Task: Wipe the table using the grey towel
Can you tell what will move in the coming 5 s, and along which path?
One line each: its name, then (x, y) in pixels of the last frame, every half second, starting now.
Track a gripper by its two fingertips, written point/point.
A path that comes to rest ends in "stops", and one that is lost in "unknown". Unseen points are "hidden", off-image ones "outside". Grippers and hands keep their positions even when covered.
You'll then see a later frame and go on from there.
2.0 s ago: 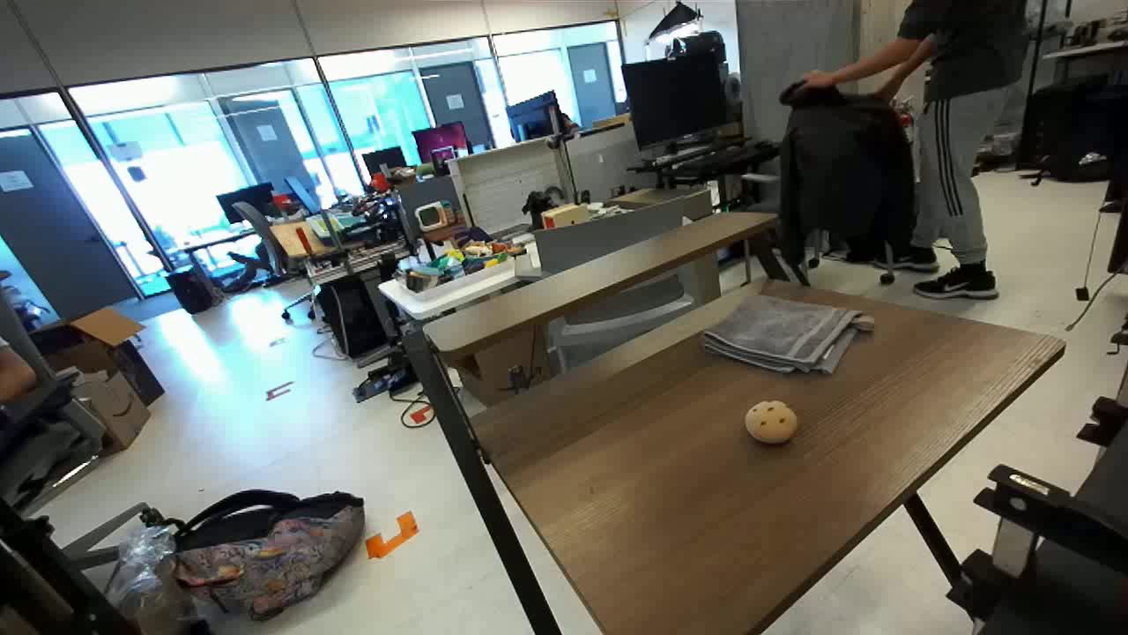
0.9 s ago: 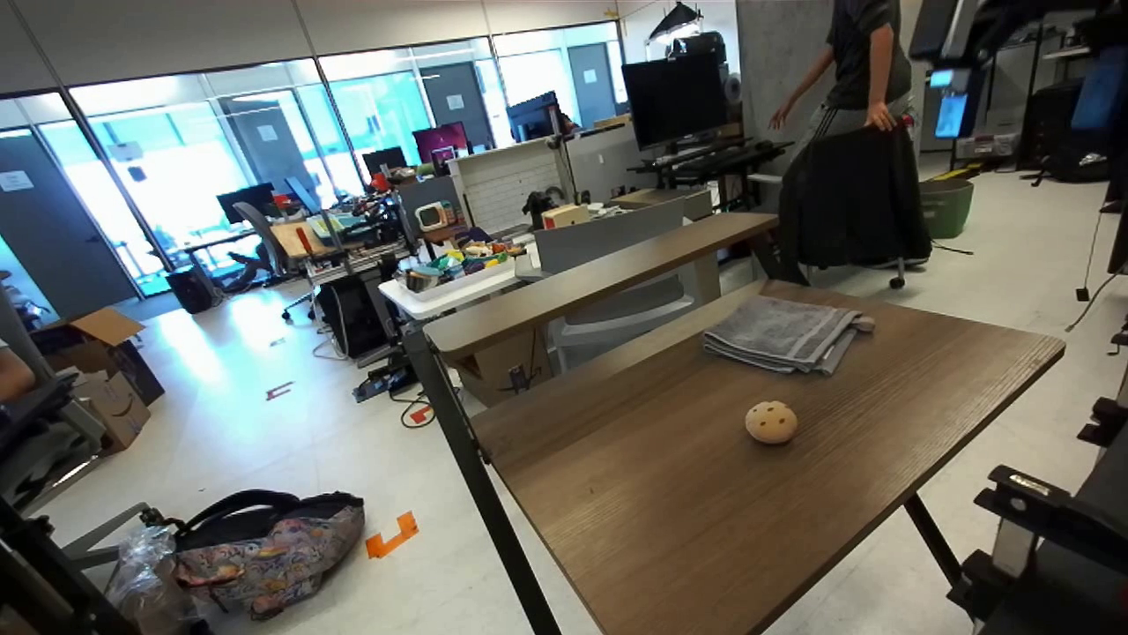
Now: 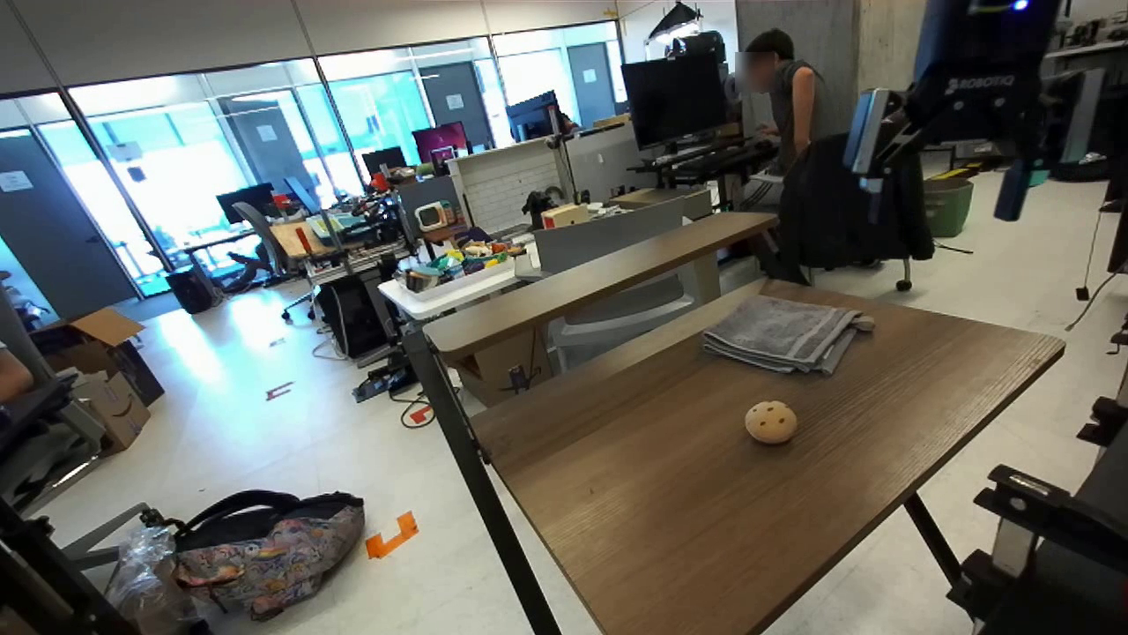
tan cookie-like ball: (770, 422) (770, 422) (770, 422) (770, 422) (770, 422) (769, 421) (766, 420) (731, 401) (659, 359) (594, 324) (619, 366)
gripper: (996, 220)/(881, 224) (857, 309)/(764, 311) (861, 377)/(773, 375) (842, 373)/(757, 364) (780, 405)/(699, 388) (794, 433)/(715, 416) (797, 437)/(737, 428) (757, 423)/(739, 421) (638, 342)/(628, 339) (598, 333)/(590, 329) (625, 376)/(616, 371)

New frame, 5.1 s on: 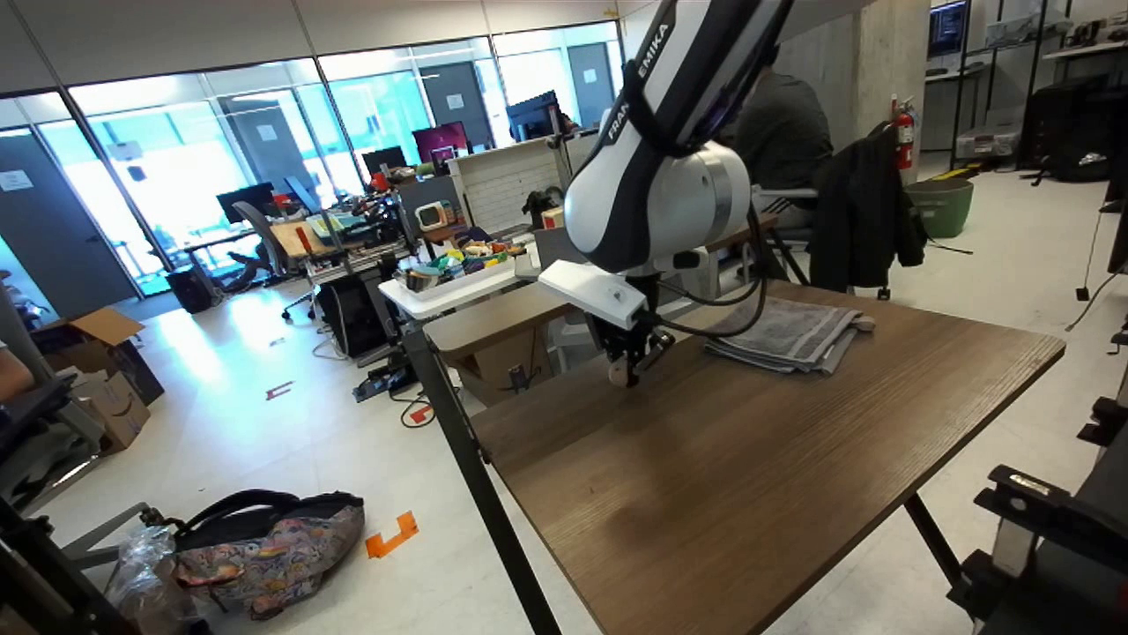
folded grey towel: (786, 333) (786, 333) (786, 333) (786, 333) (785, 337) (776, 368) (779, 490) (756, 575) (759, 472) (808, 411) (826, 384)
gripper: (628, 380)/(617, 375) (635, 376)/(594, 359) (682, 316)/(626, 298) (778, 273)/(729, 252) (835, 348)/(783, 330) (838, 387)/(773, 373) (876, 504)/(776, 499) (857, 570)/(748, 586) (843, 464)/(752, 474) (903, 382)/(821, 388) (903, 374)/(821, 380)

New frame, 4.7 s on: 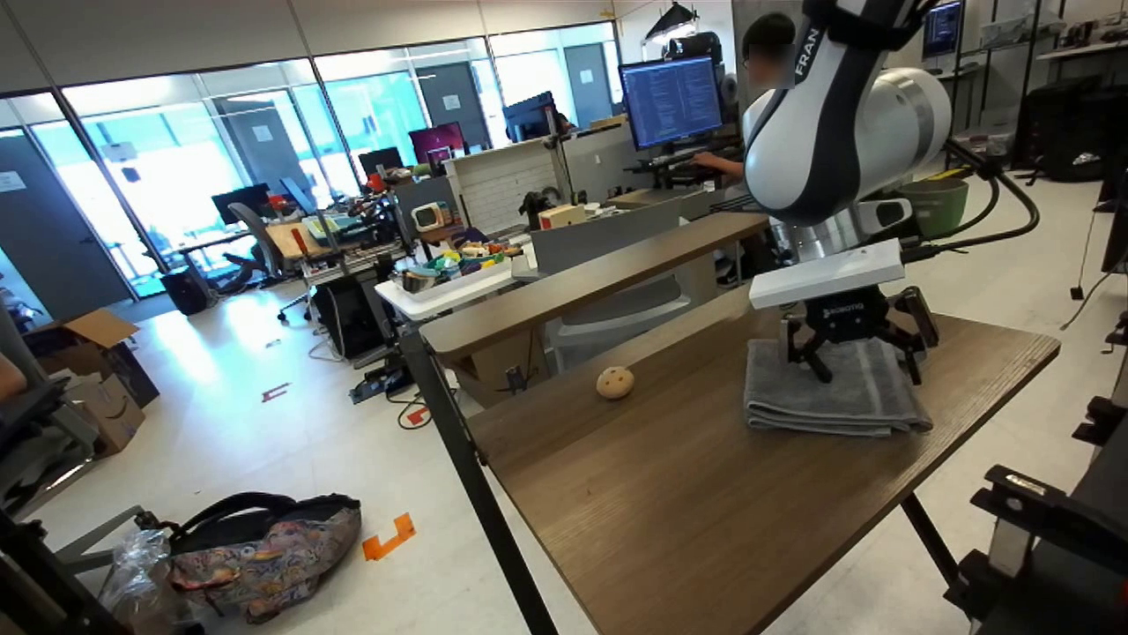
folded grey towel: (834, 386) (819, 382) (806, 376) (809, 363) (818, 344) (828, 320) (769, 328) (782, 343) (810, 342) (842, 337) (874, 332)
gripper: (914, 379)/(832, 388) (875, 358)/(798, 356) (838, 351)/(767, 338) (813, 404)/(748, 383) (822, 370)/(775, 345) (819, 343)/(792, 316) (754, 349)/(739, 320) (760, 367)/(730, 342) (887, 371)/(828, 356) (964, 357)/(897, 350) (867, 356)/(826, 331)

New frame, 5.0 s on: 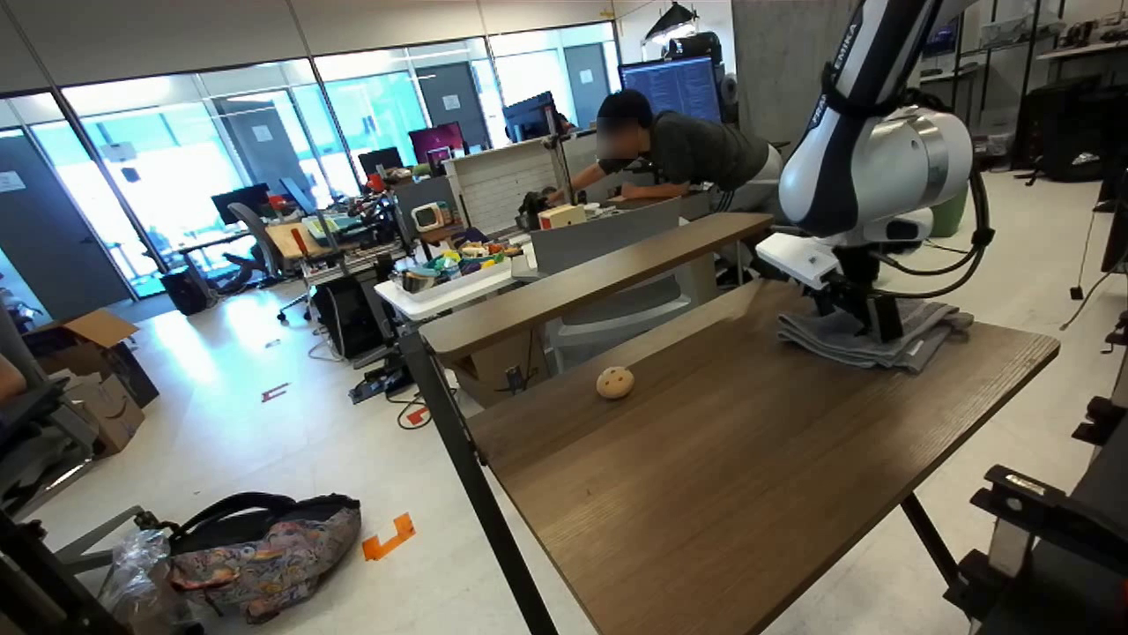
folded grey towel: (874, 332) (816, 339) (741, 398) (705, 482) (638, 481) (625, 491) (726, 483) (865, 378) (885, 337) (822, 342) (760, 347)
gripper: (867, 356)/(826, 331) (816, 360)/(779, 331) (749, 422)/(695, 391) (727, 514)/(649, 485) (648, 503)/(578, 469) (628, 502)/(558, 468) (742, 492)/(658, 475) (882, 397)/(805, 391) (892, 358)/(830, 348) (852, 352)/(811, 330) (763, 360)/(742, 329)

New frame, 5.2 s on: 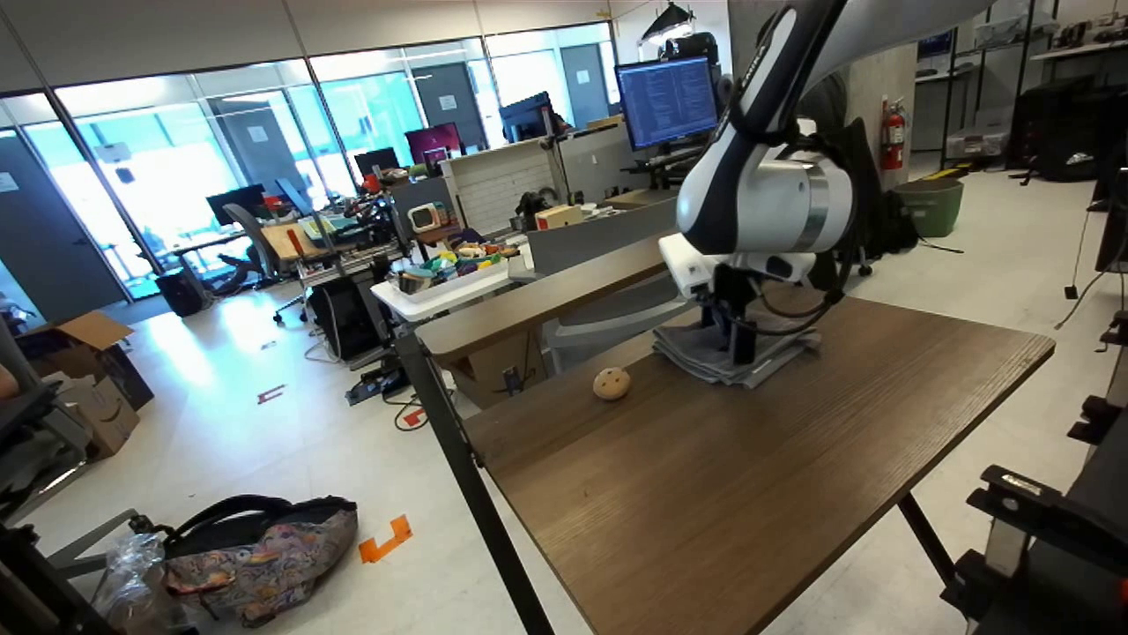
folded grey towel: (735, 349) (726, 345) (759, 330) (798, 344) (850, 380) (875, 416) (948, 364) (903, 371) (830, 403) (760, 455) (753, 432)
gripper: (727, 369)/(708, 336) (698, 377)/(682, 341) (755, 342)/(742, 307) (788, 361)/(754, 327) (855, 401)/(790, 370) (884, 444)/(799, 424) (964, 375)/(882, 368) (949, 368)/(872, 360) (843, 423)/(767, 411) (764, 487)/(683, 473) (751, 461)/(679, 439)

